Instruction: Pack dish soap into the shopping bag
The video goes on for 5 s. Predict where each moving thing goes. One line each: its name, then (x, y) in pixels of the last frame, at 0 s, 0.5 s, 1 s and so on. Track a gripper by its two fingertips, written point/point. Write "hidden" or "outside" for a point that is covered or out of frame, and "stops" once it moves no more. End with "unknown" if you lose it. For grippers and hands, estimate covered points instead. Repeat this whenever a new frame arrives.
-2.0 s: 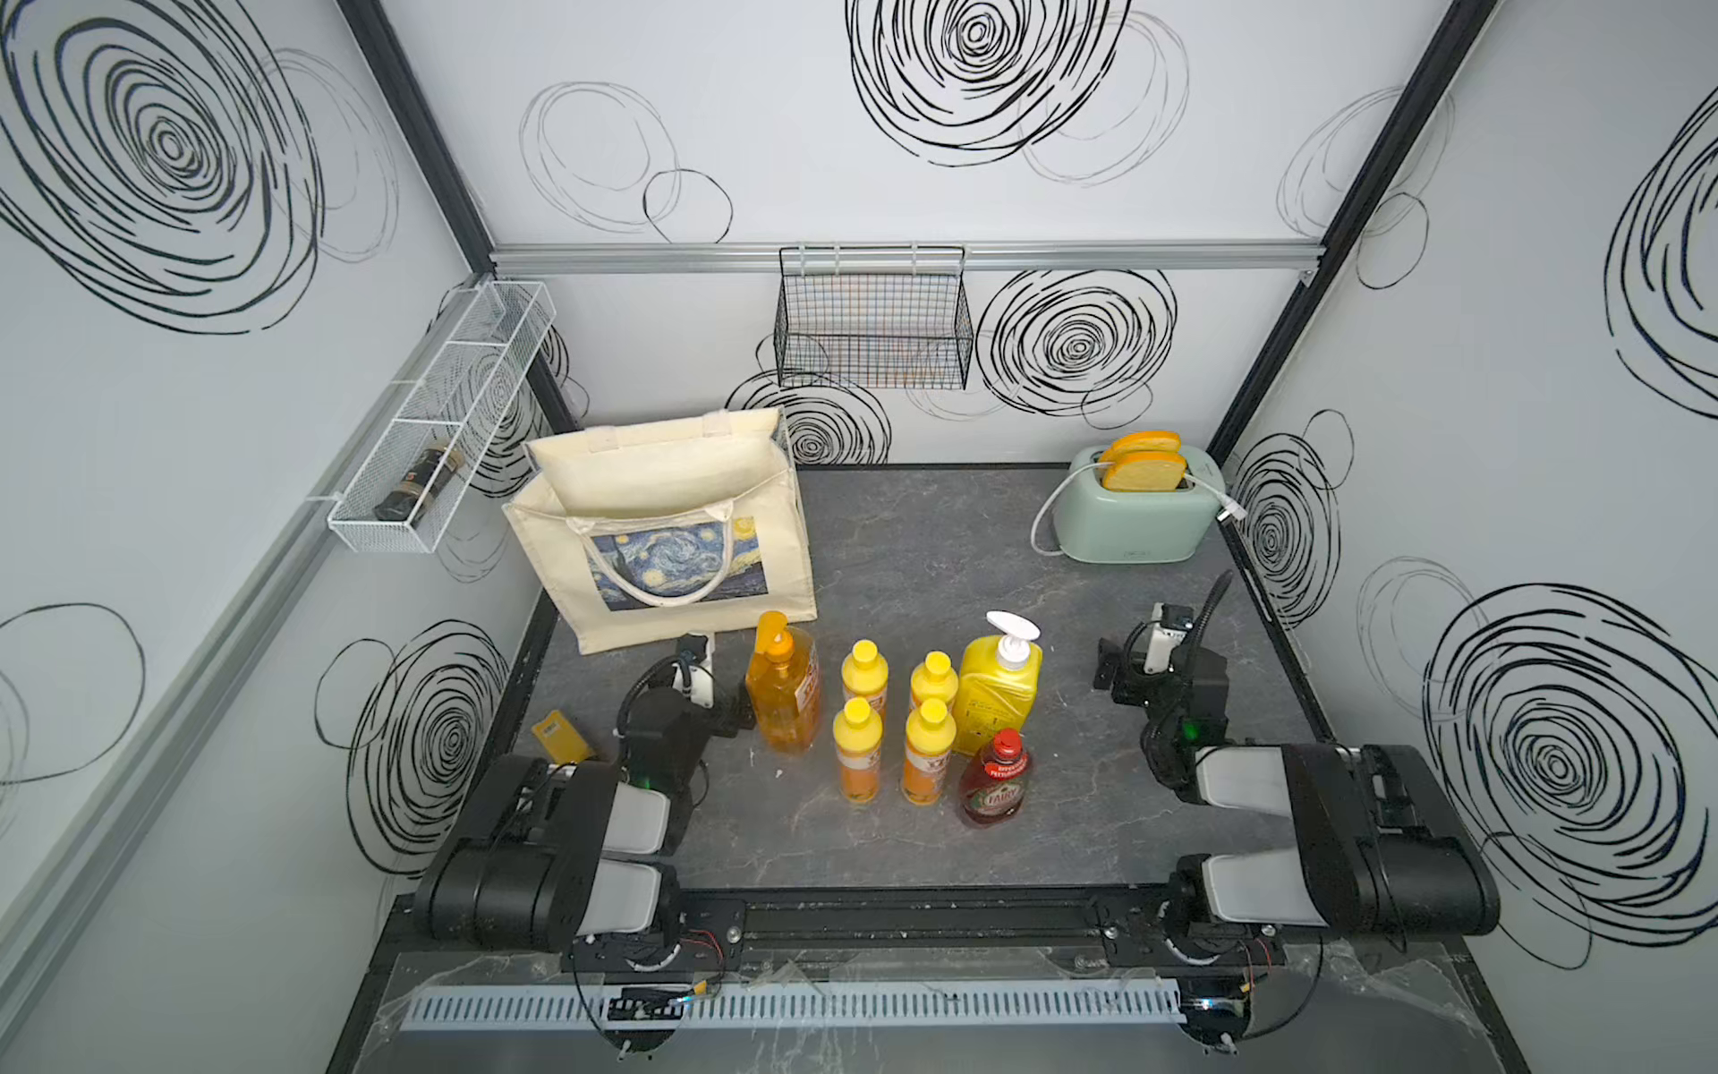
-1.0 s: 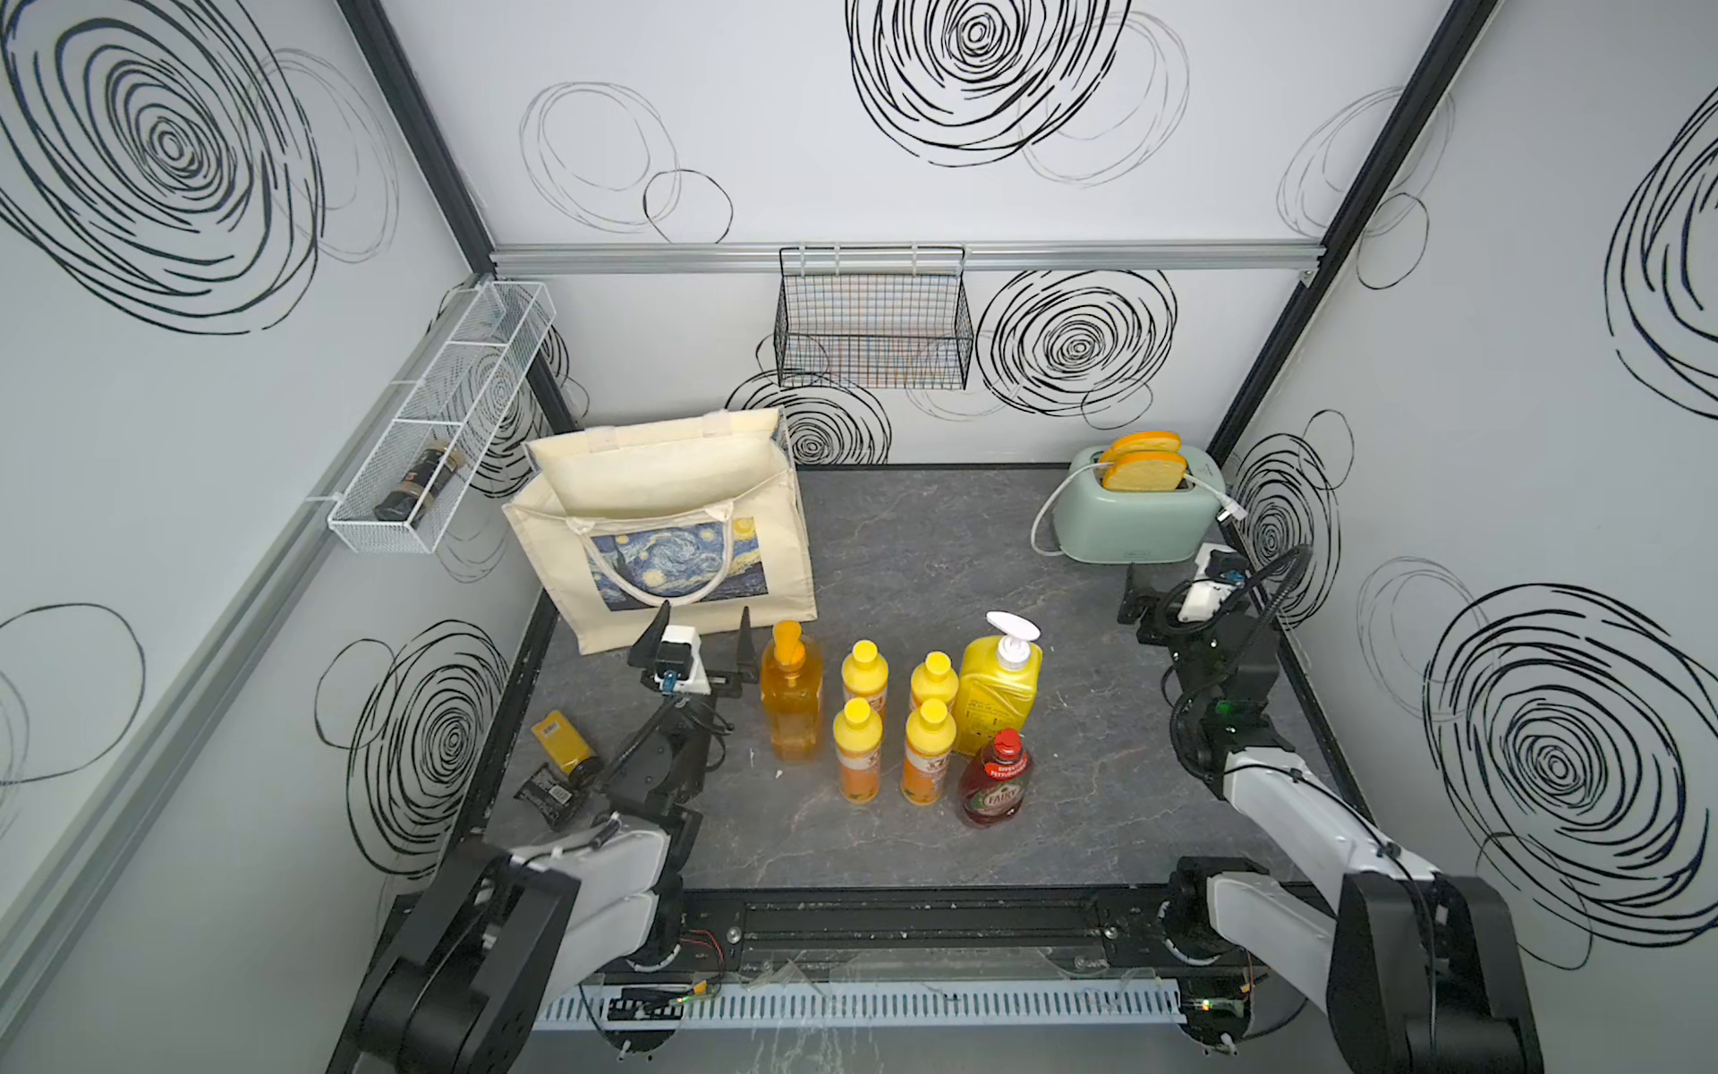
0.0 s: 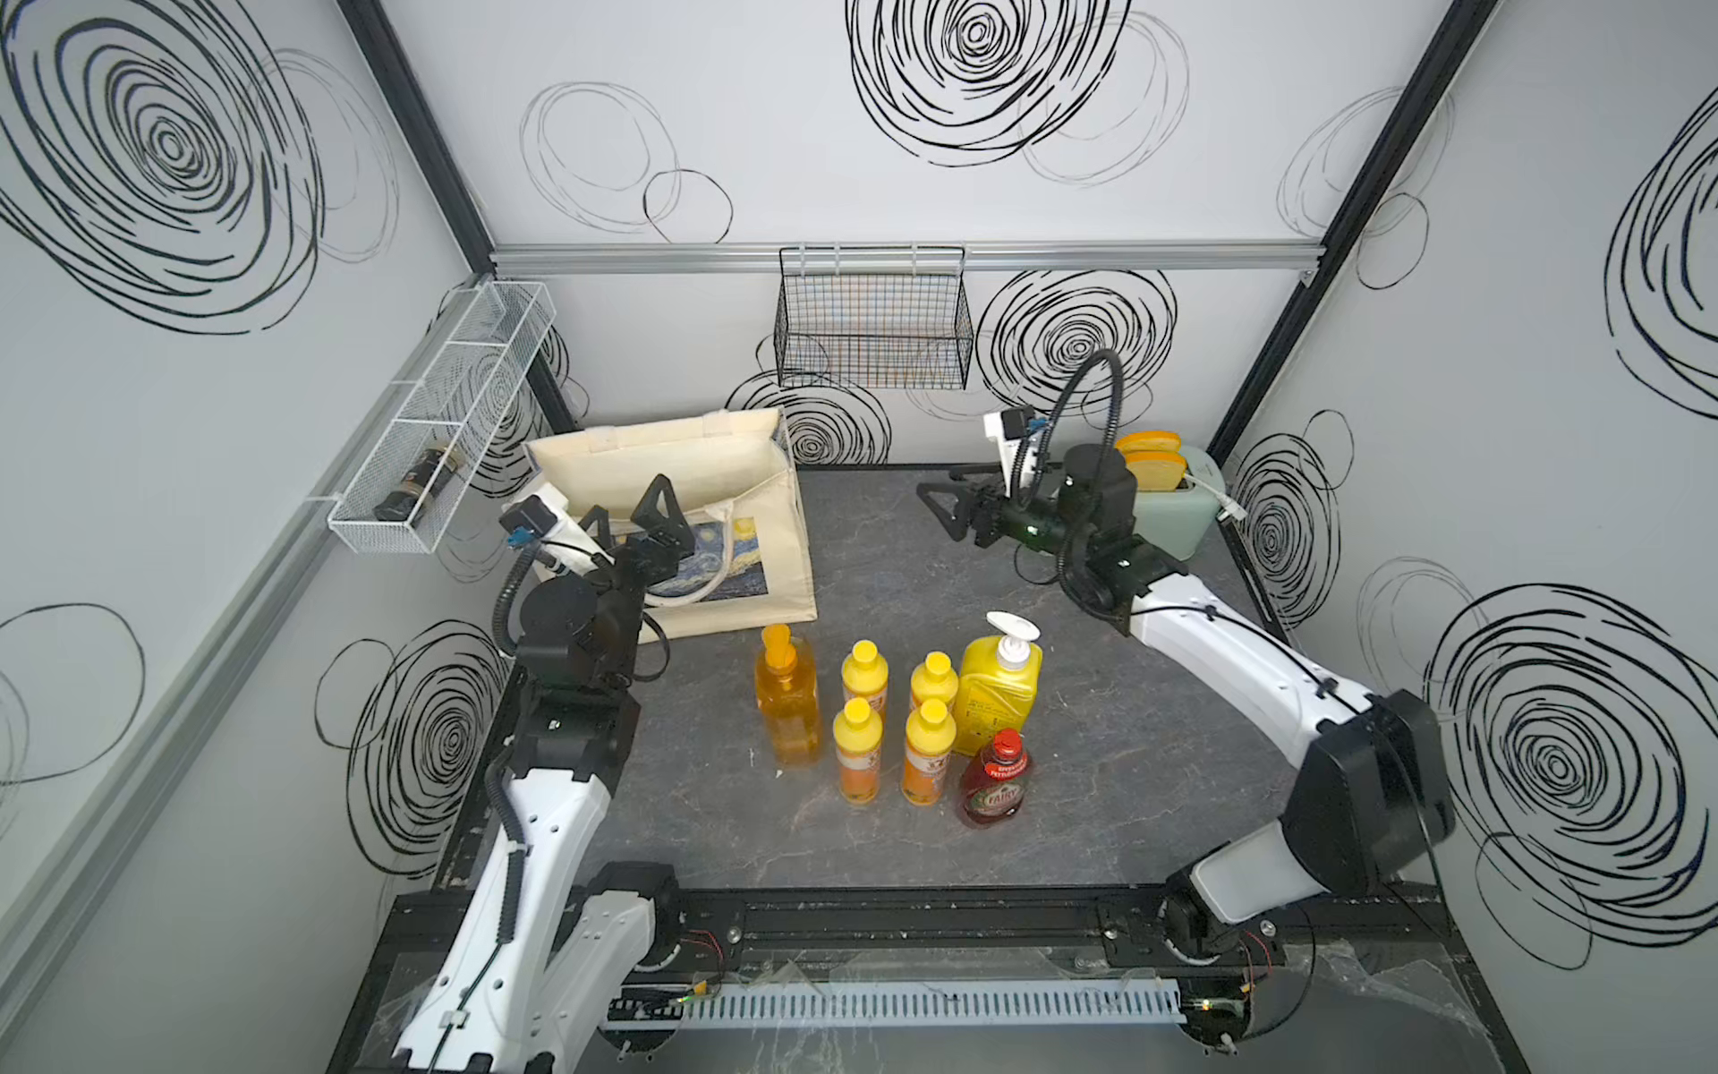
cream canvas tote bag with blue print: (666, 526) (666, 526) (666, 526) (666, 526) (702, 521) (792, 507) (835, 526) (859, 534) (870, 535) (902, 537) (902, 537)
robot's left gripper: (602, 508)/(664, 479) (589, 539)/(651, 510) (592, 547)/(653, 519) (594, 547)/(656, 519) (612, 545)/(674, 521) (631, 544)/(691, 523) (669, 516)/(726, 499) (703, 465)/(759, 448) (753, 492)/(806, 485) (778, 520)/(816, 522) (757, 502)/(818, 503)
robot's right gripper: (918, 490)/(949, 474) (801, 464)/(834, 447) (770, 459)/(799, 448) (761, 472)/(788, 461) (793, 459)/(796, 458) (904, 444)/(907, 443) (956, 485)/(960, 482) (987, 504)/(996, 498) (994, 510)/(1022, 495) (995, 412)/(1050, 393) (982, 449)/(1030, 438)

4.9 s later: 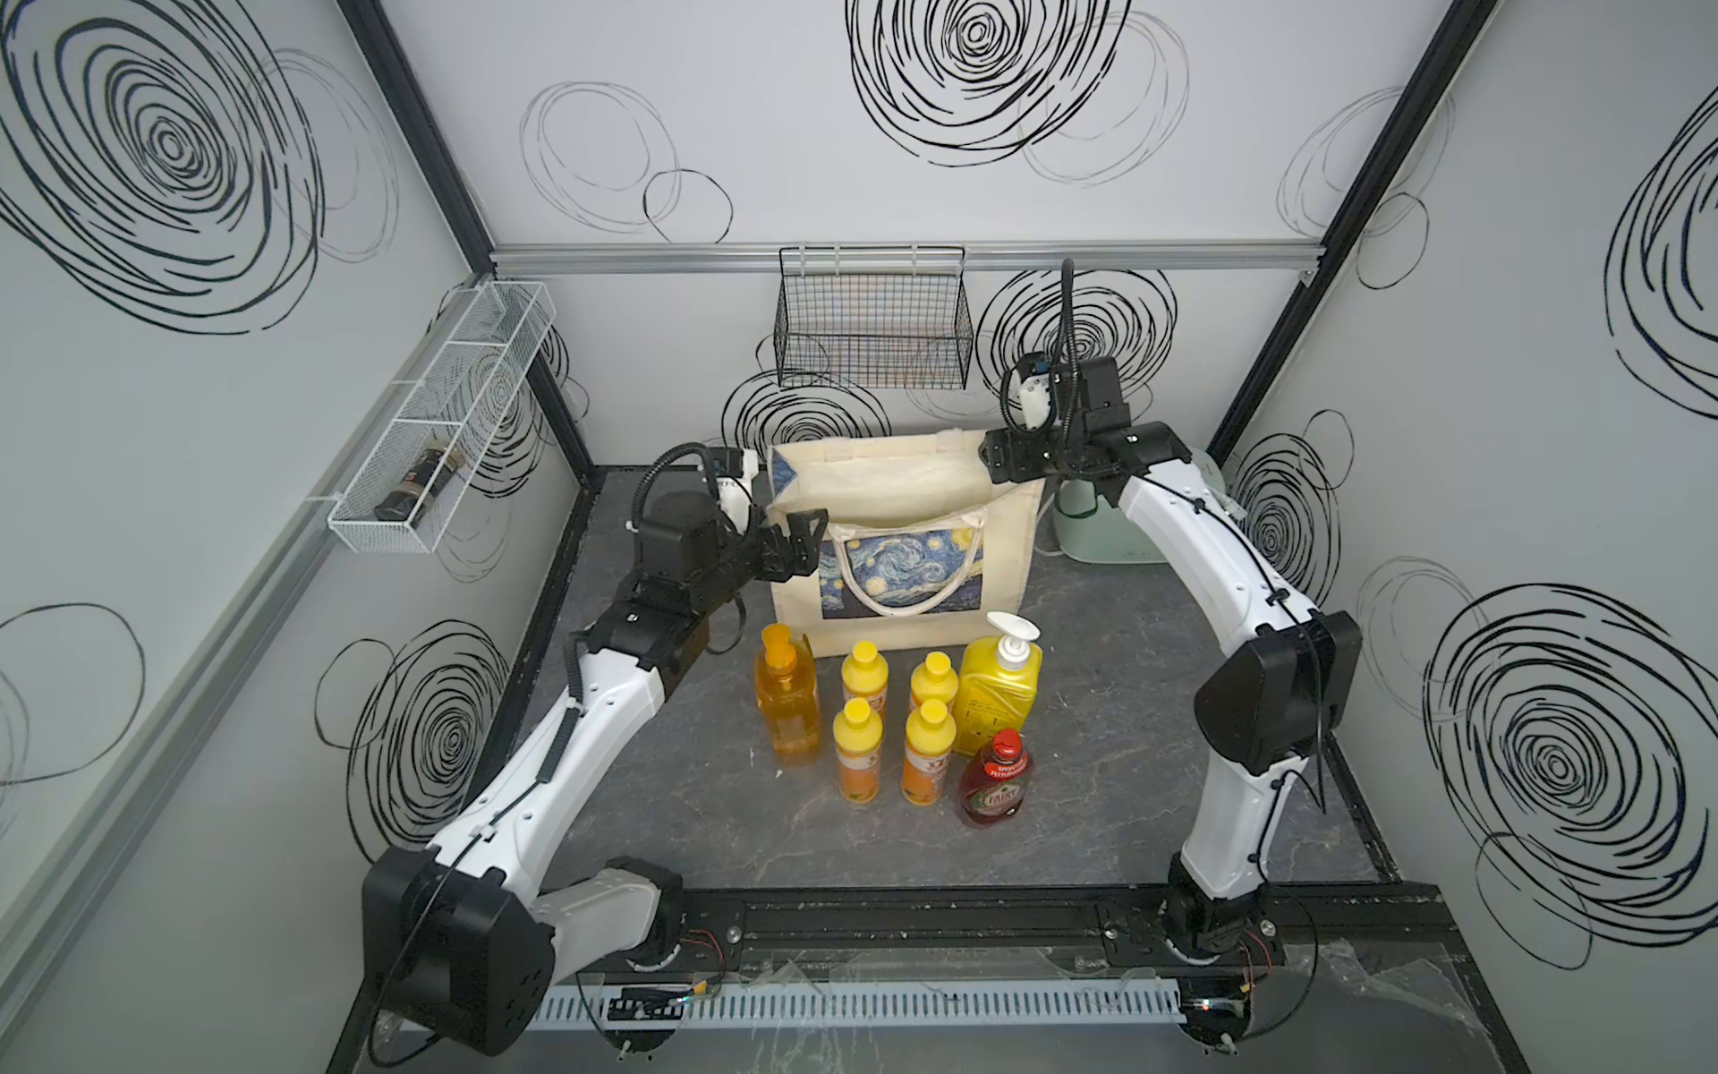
robot's left gripper: (763, 511)/(824, 514) (730, 465)/(780, 450) (757, 460)/(807, 448) (746, 448)/(813, 441) (765, 468)/(818, 466) (788, 501)/(791, 501) (781, 517)/(784, 517) (776, 490)/(781, 490) (767, 482)/(774, 482) (781, 481)/(789, 480) (802, 493)/(808, 493)
robot's right gripper: (980, 453)/(1031, 441) (998, 452)/(1007, 450) (1019, 484)/(1021, 483) (1018, 483)/(1020, 482) (1020, 487)/(1023, 486) (1042, 475)/(1044, 474) (1033, 469)/(1045, 466) (980, 481)/(1016, 465) (976, 549)/(1025, 522) (984, 663)/(1035, 630) (1014, 658)/(1067, 637)

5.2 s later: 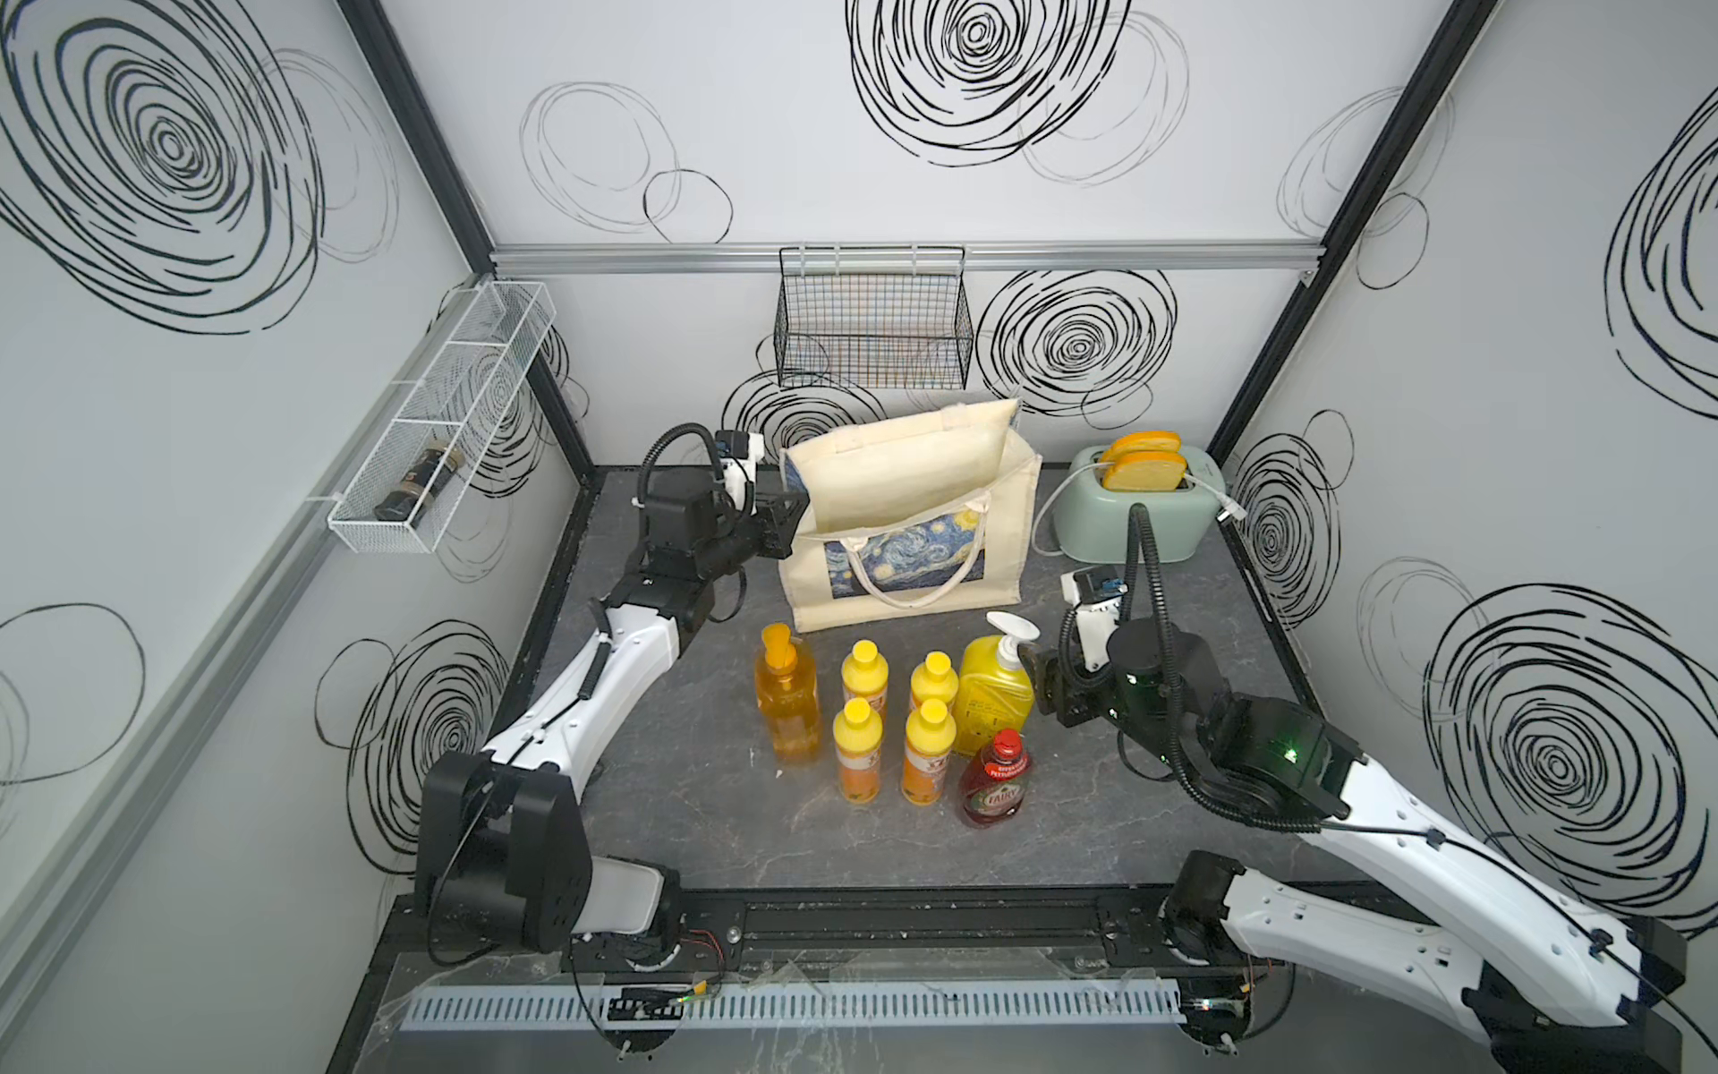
cream canvas tote bag with blue print: (907, 513) (910, 513) (910, 514) (910, 516) (919, 519) (923, 521) (927, 523) (931, 525) (935, 527) stops
yellow dish soap pump bottle: (996, 687) (993, 687) (1012, 677) (1031, 666) (1025, 597) (976, 518) (947, 503) (922, 504) (901, 509) (898, 528) (897, 538)
robot's left gripper: (804, 497)/(811, 498) (807, 497)/(814, 498) (812, 499)/(818, 500) (815, 502)/(820, 503) (835, 509)/(840, 511) (852, 520)/(856, 522) (853, 524)/(856, 526) (850, 521)/(853, 522) (851, 496)/(854, 497) stops
robot's right gripper: (1017, 651)/(1068, 634) (989, 653)/(1036, 633) (999, 645)/(1025, 635) (1035, 619)/(1060, 611) (1041, 525)/(1067, 513) (991, 447)/(1014, 433) (939, 396)/(960, 381) (908, 396)/(926, 382) (893, 467)/(908, 451) (894, 502)/(910, 487) (895, 505)/(917, 485)

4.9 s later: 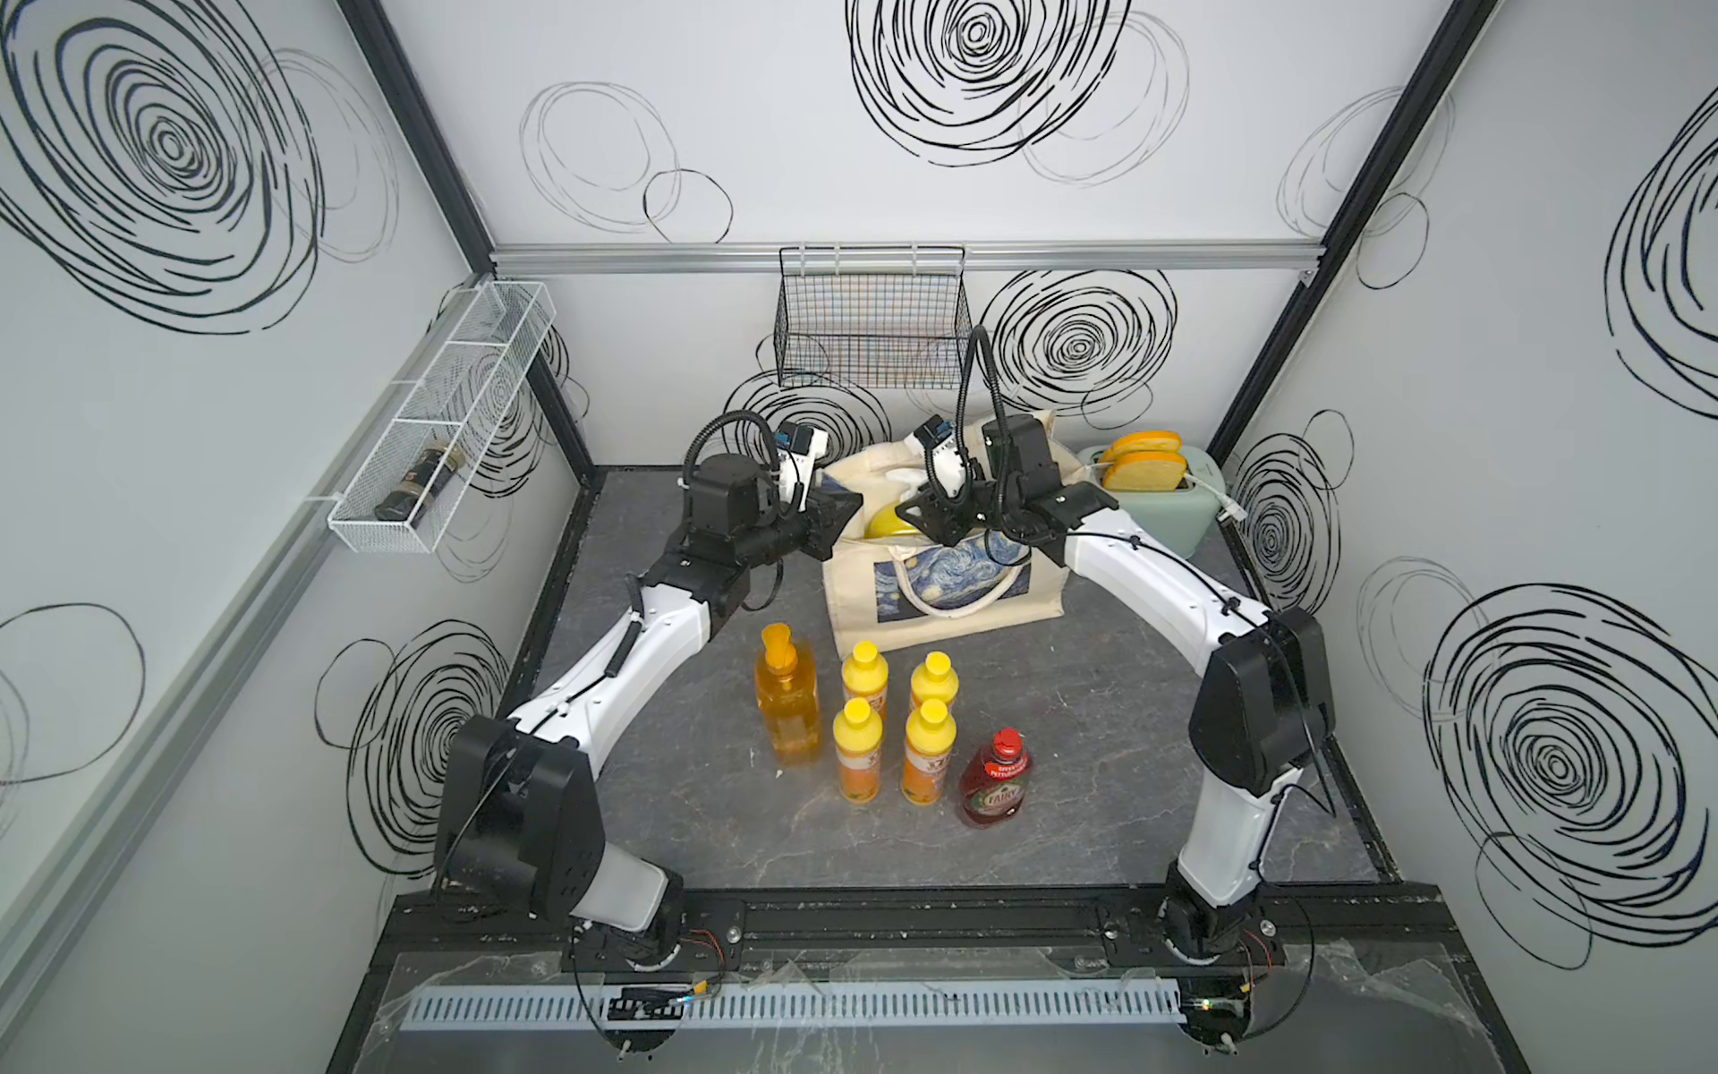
robot's left gripper: (859, 498)/(863, 500) (855, 497)/(869, 503) (806, 468)/(864, 473) (849, 463)/(852, 464) (834, 415)/(859, 418) (819, 480)/(869, 480) (855, 481)/(857, 481) (849, 469)/(852, 469) (832, 484)/(855, 488) (826, 497)/(857, 501) (825, 526)/(854, 530)
robot's right gripper: (897, 509)/(913, 494) (1018, 381)/(1072, 354) (1016, 417)/(1065, 407) (1030, 424)/(1032, 424) (1057, 428)/(1075, 426) (1034, 445)/(1073, 438) (1043, 463)/(1047, 463) (1069, 499)/(1073, 498) (1055, 506)/(1059, 506) (1025, 493)/(1065, 481) (940, 489)/(977, 471)

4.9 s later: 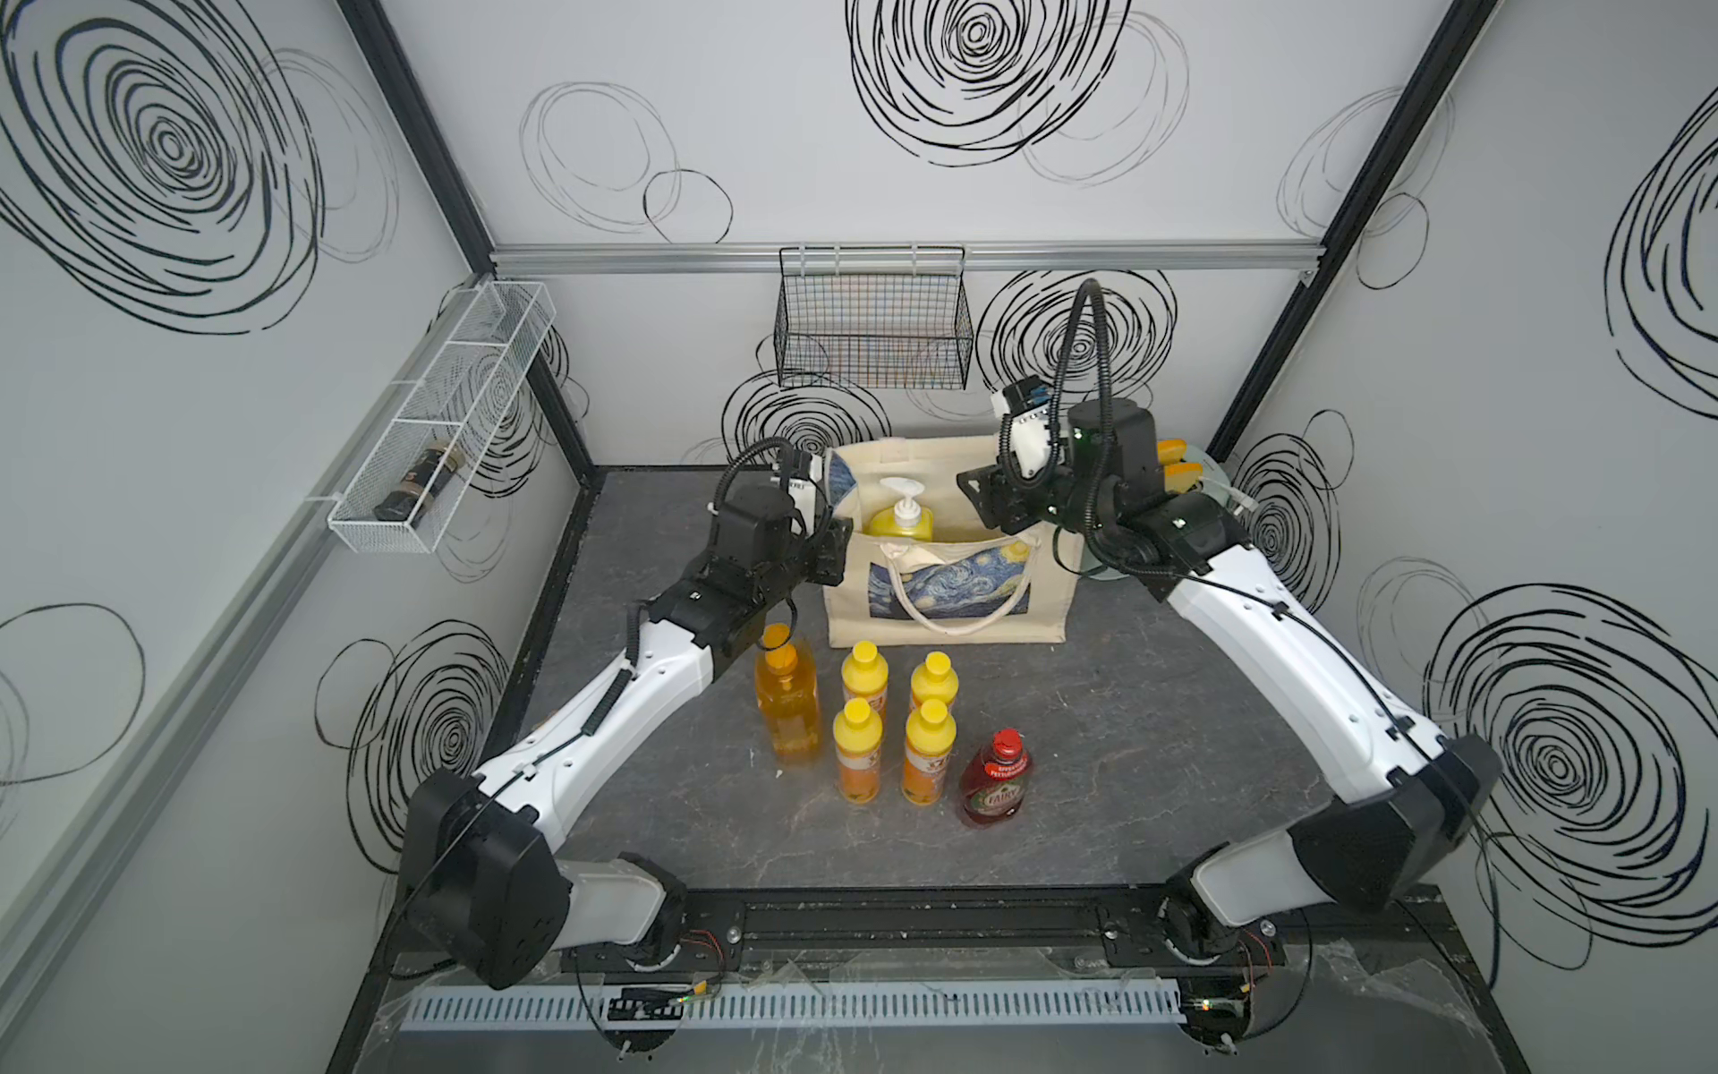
cream canvas tote bag with blue print: (948, 540) (948, 540) (948, 542) (948, 541) (948, 540) (948, 540) (943, 542) (935, 544) (925, 545) (912, 545) (907, 545)
yellow dish soap pump bottle: (899, 540) (897, 540) (894, 542) (896, 542) (897, 542) (897, 542) (892, 542) (884, 541) (872, 531) (864, 542) (851, 554)
robot's left gripper: (826, 520)/(853, 524) (813, 500)/(860, 505) (822, 508)/(871, 514) (834, 527)/(856, 530) (836, 524)/(856, 527) (838, 523)/(856, 526) (832, 522)/(847, 524) (833, 519)/(847, 522) (833, 518)/(847, 521) (824, 520)/(836, 522) (770, 510)/(828, 510)
robot's right gripper: (957, 481)/(996, 463) (903, 505)/(940, 483) (901, 574)/(941, 547) (924, 525)/(968, 502) (892, 521)/(932, 497) (891, 516)/(911, 504) (885, 514)/(903, 503) (874, 513)/(890, 501) (859, 503)/(875, 492) (847, 500)/(862, 489) (840, 527)/(859, 510)

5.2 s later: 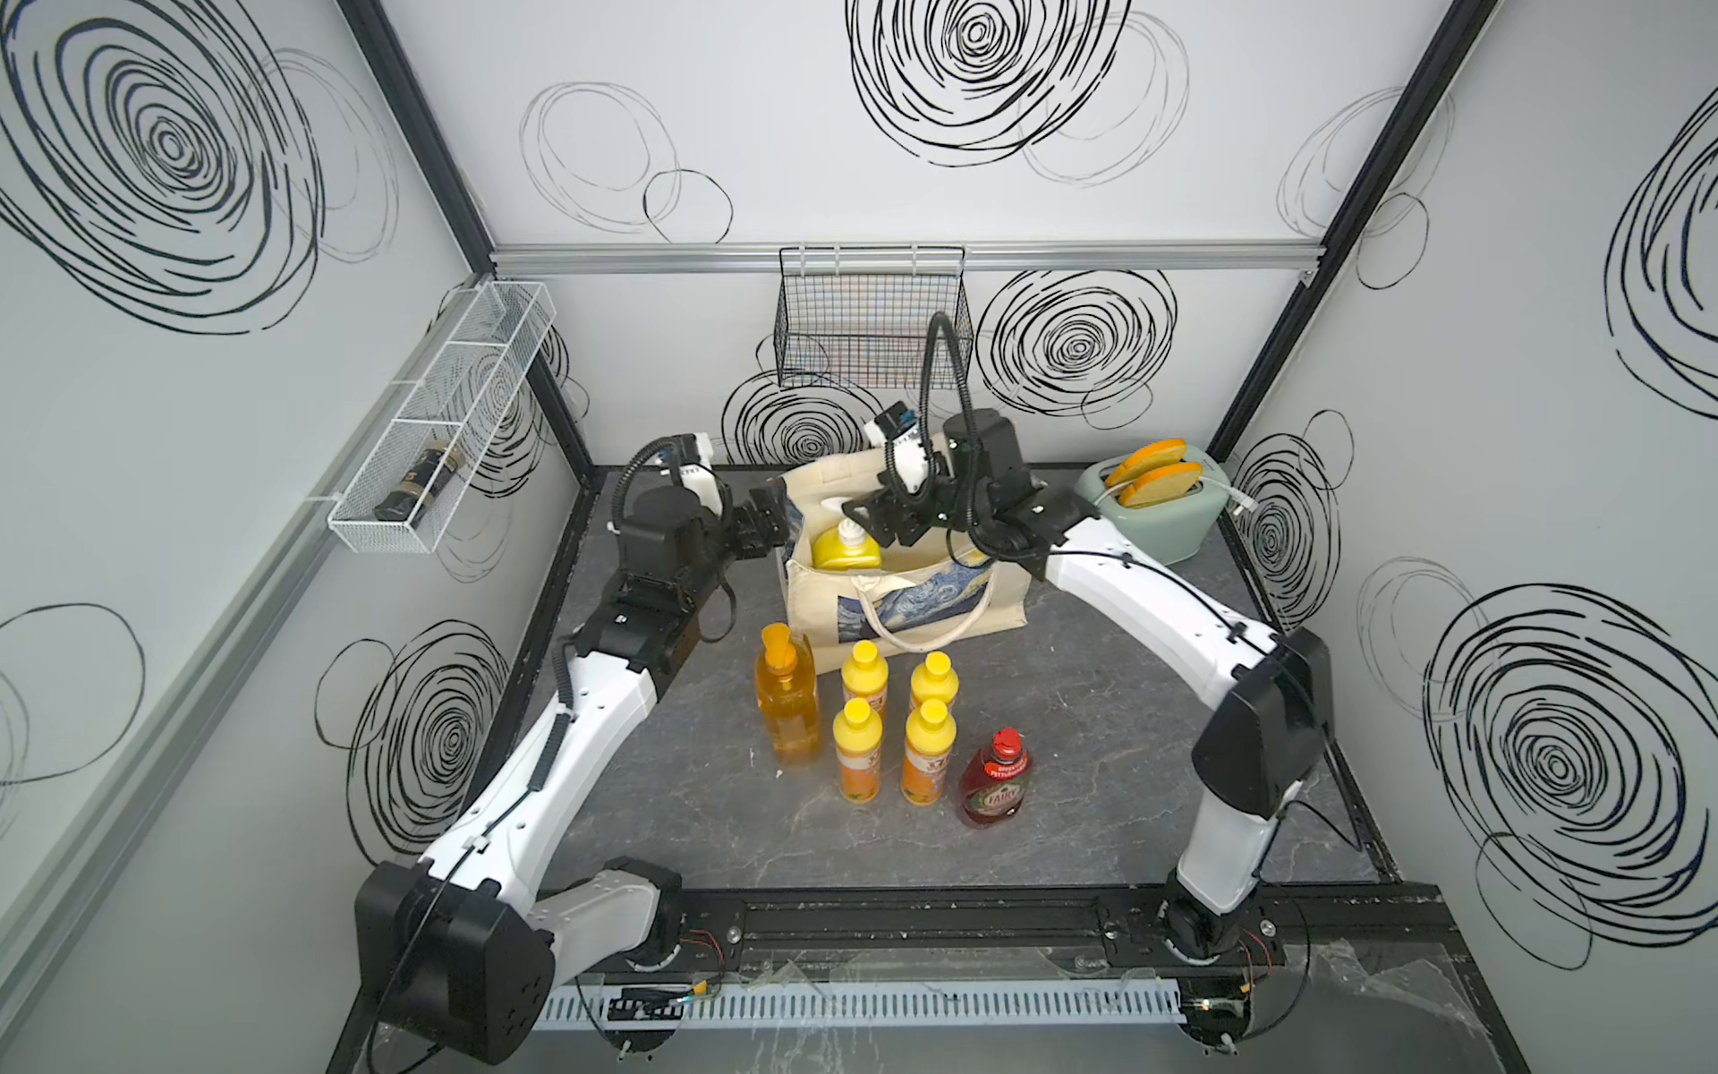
yellow dish soap pump bottle: (846, 556) (846, 556) (848, 553) (861, 544) stops
robot's left gripper: (727, 493)/(784, 484) (778, 483)/(830, 474) (816, 471)/(820, 470) (834, 437)/(835, 436) (786, 491)/(833, 490) (768, 418)/(826, 410) (827, 438)/(877, 436) (844, 449)/(847, 449) (833, 454)/(835, 454) (837, 456)/(839, 456) (797, 457)/(799, 457)
robot's right gripper: (847, 507)/(881, 477) (997, 397)/(1056, 380) (983, 462)/(1009, 454) (1021, 474)/(1025, 473) (1029, 530)/(1040, 527) (1055, 454)/(1117, 449) (1010, 495)/(1067, 488) (1025, 504)/(1056, 500) (1026, 495)/(1077, 488) (1029, 519)/(1059, 515) (1016, 461)/(1019, 460)

